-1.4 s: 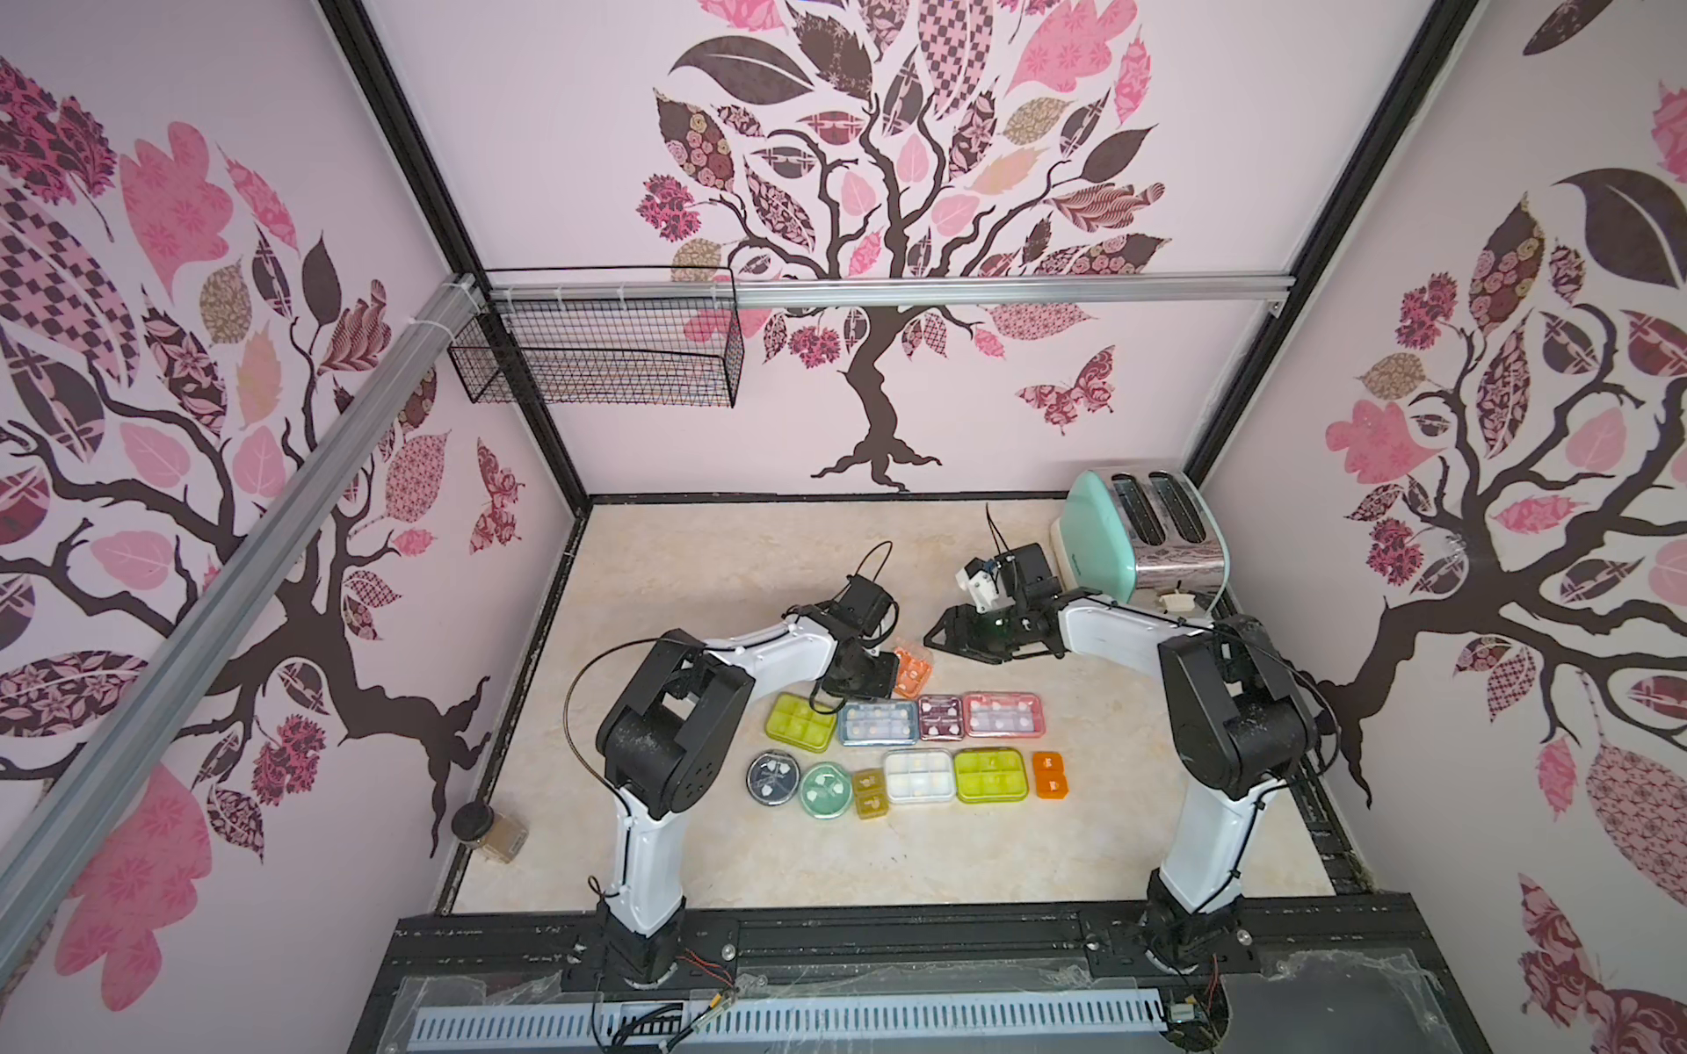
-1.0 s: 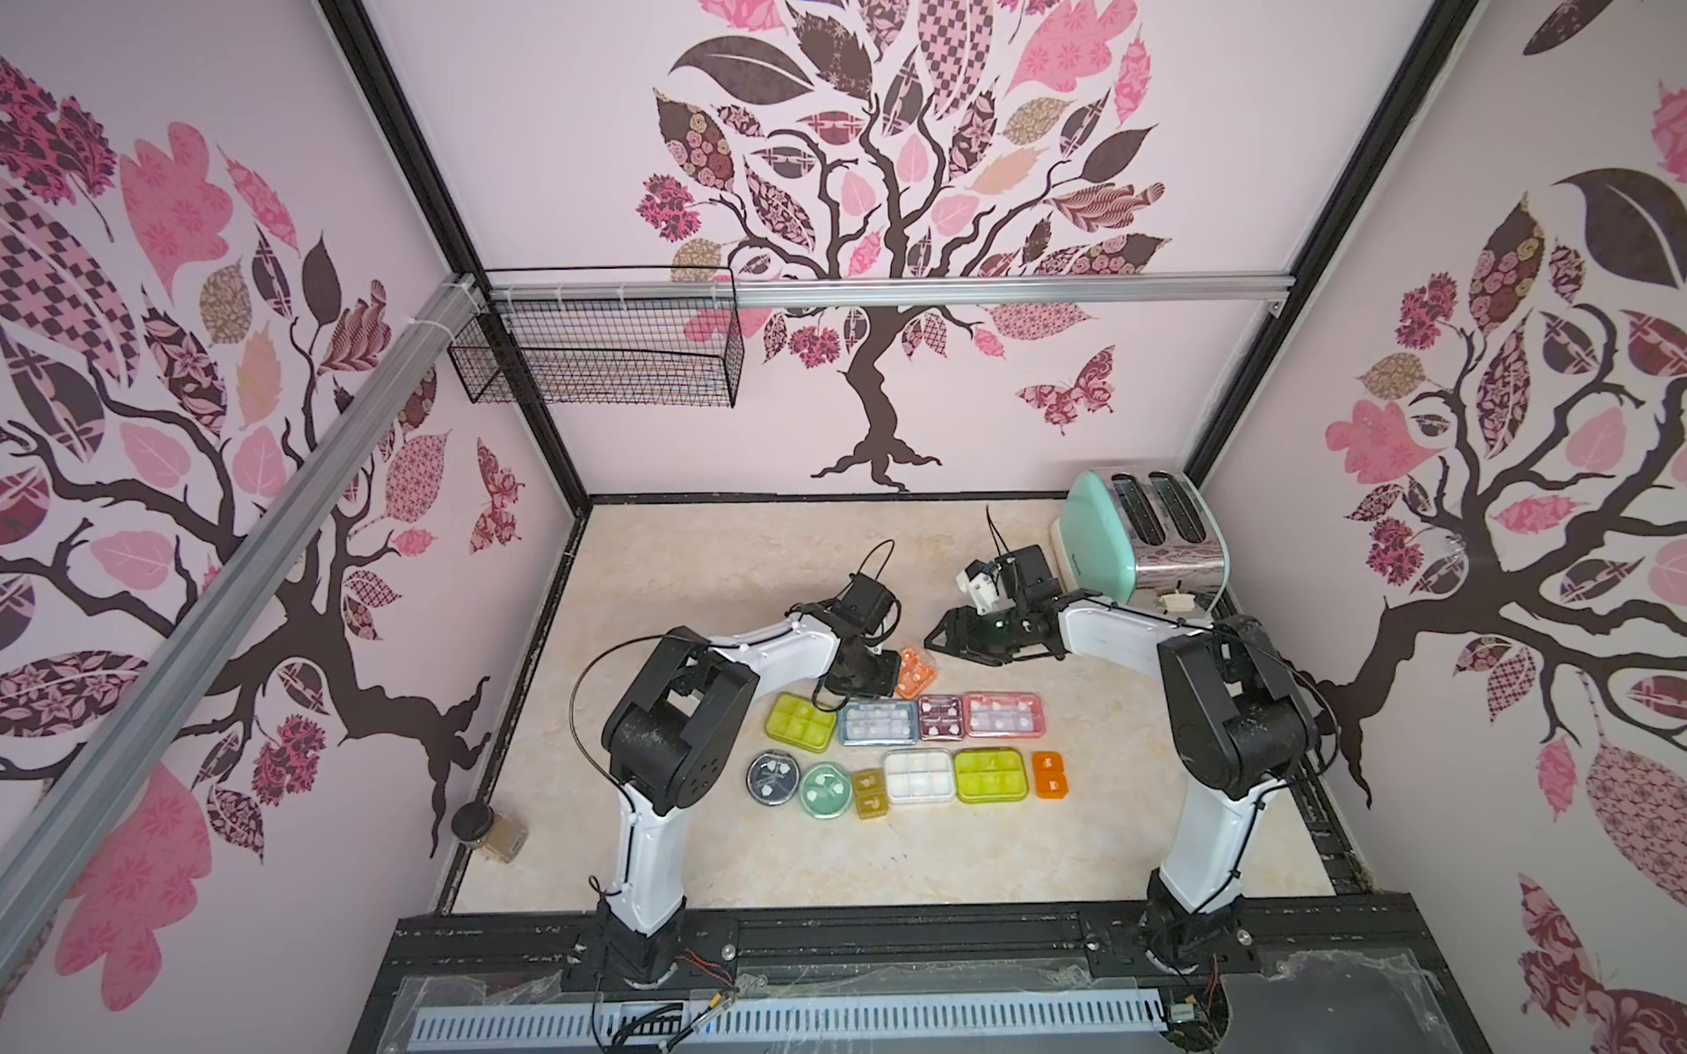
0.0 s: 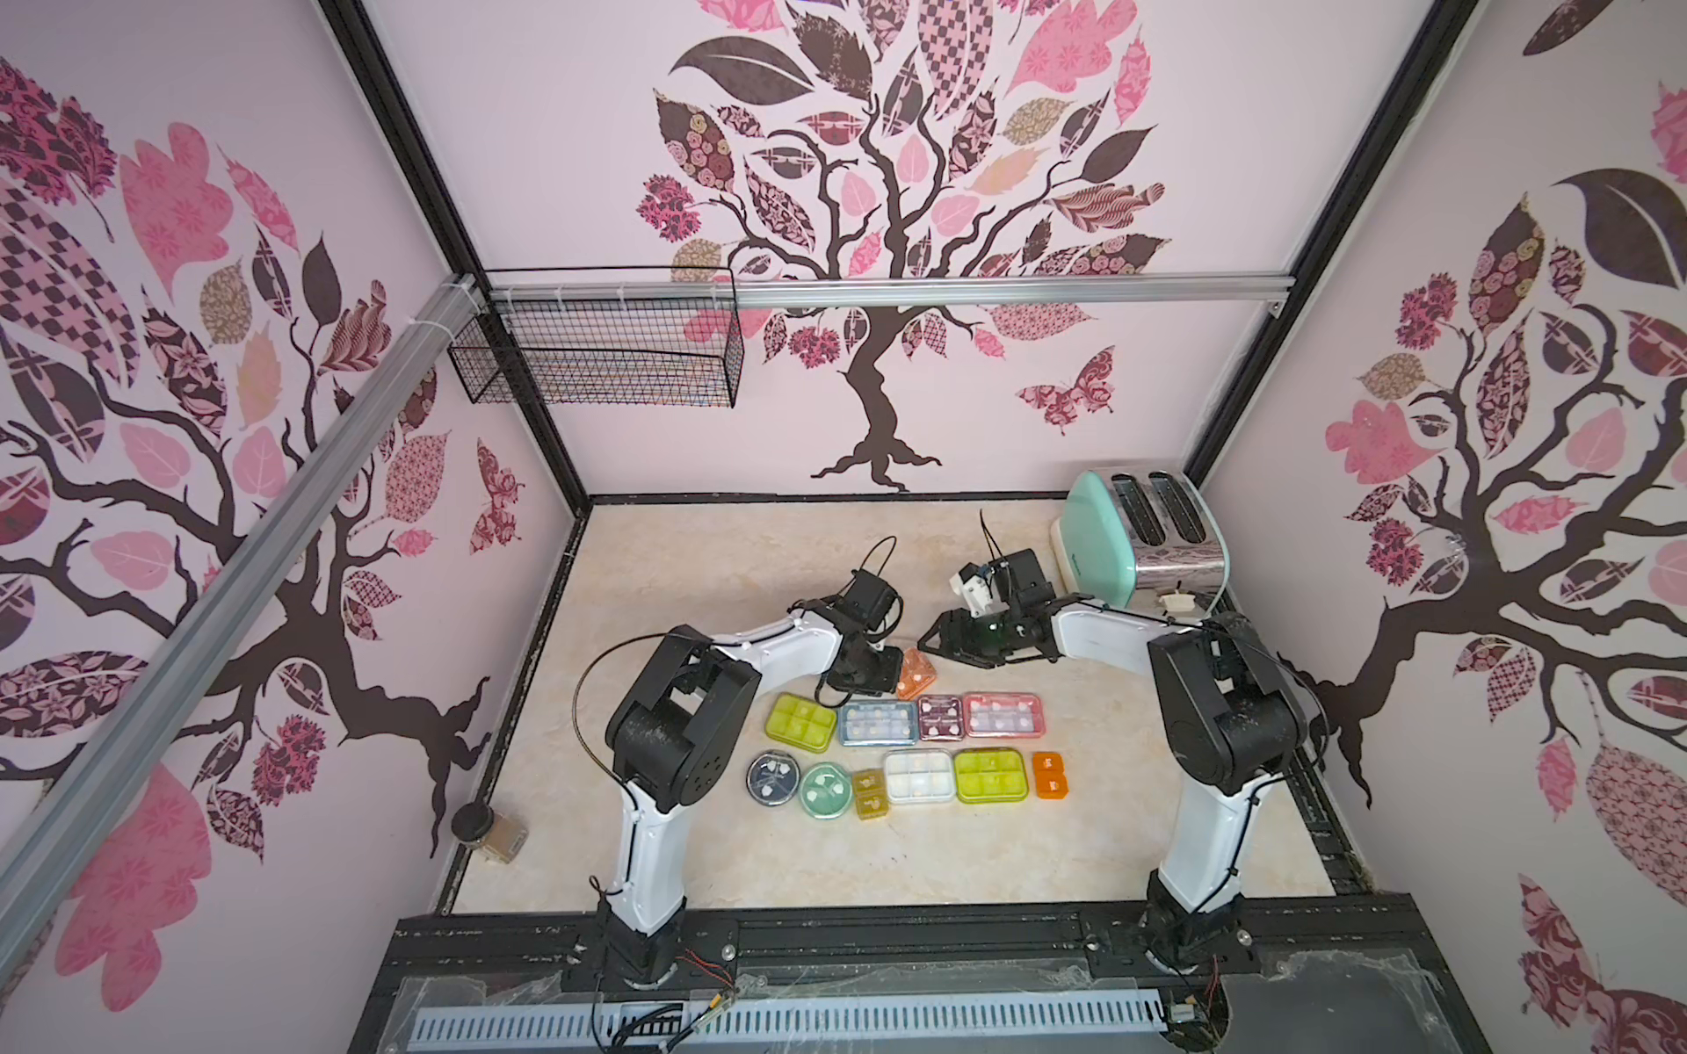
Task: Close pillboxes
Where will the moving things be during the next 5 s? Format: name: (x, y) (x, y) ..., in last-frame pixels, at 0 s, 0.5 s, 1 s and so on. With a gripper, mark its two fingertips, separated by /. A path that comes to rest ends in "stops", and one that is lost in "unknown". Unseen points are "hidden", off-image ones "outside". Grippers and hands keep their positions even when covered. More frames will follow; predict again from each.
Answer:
robot's right gripper: (917, 644)/(941, 648) (918, 642)/(942, 647) (923, 641)/(948, 647) (940, 635)/(955, 635) (926, 642)/(939, 640) (919, 651)/(927, 650) (918, 649)/(922, 649) (906, 664)/(913, 662) (902, 666)/(908, 665) (898, 652)/(915, 650) (914, 655)/(941, 654)

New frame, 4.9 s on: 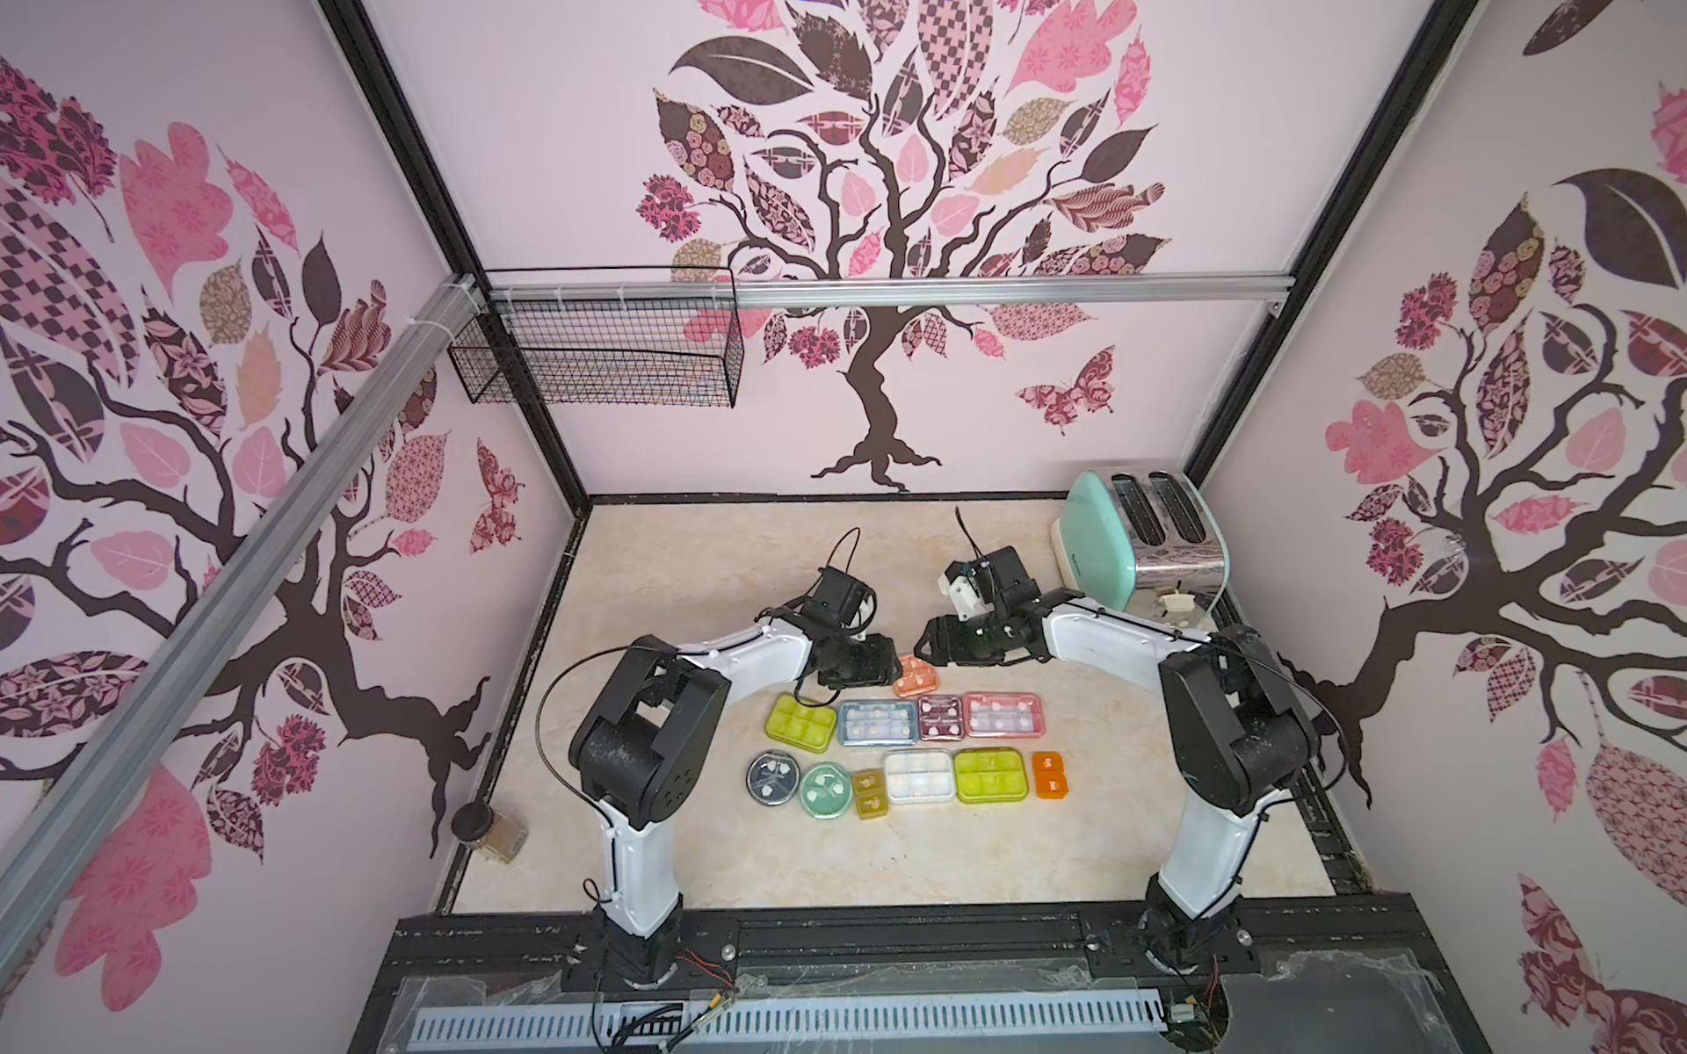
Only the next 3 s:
robot's left gripper: (868, 674)/(900, 671) (880, 680)/(900, 678) (867, 666)/(893, 666) (723, 581)/(788, 588) (639, 639)/(702, 633) (642, 632)/(705, 624) (626, 632)/(689, 618)
robot's right gripper: (914, 650)/(943, 648) (913, 662)/(937, 661) (917, 658)/(947, 655) (986, 631)/(1044, 611) (1028, 649)/(1088, 633) (1050, 628)/(1114, 621) (1070, 633)/(1133, 632)

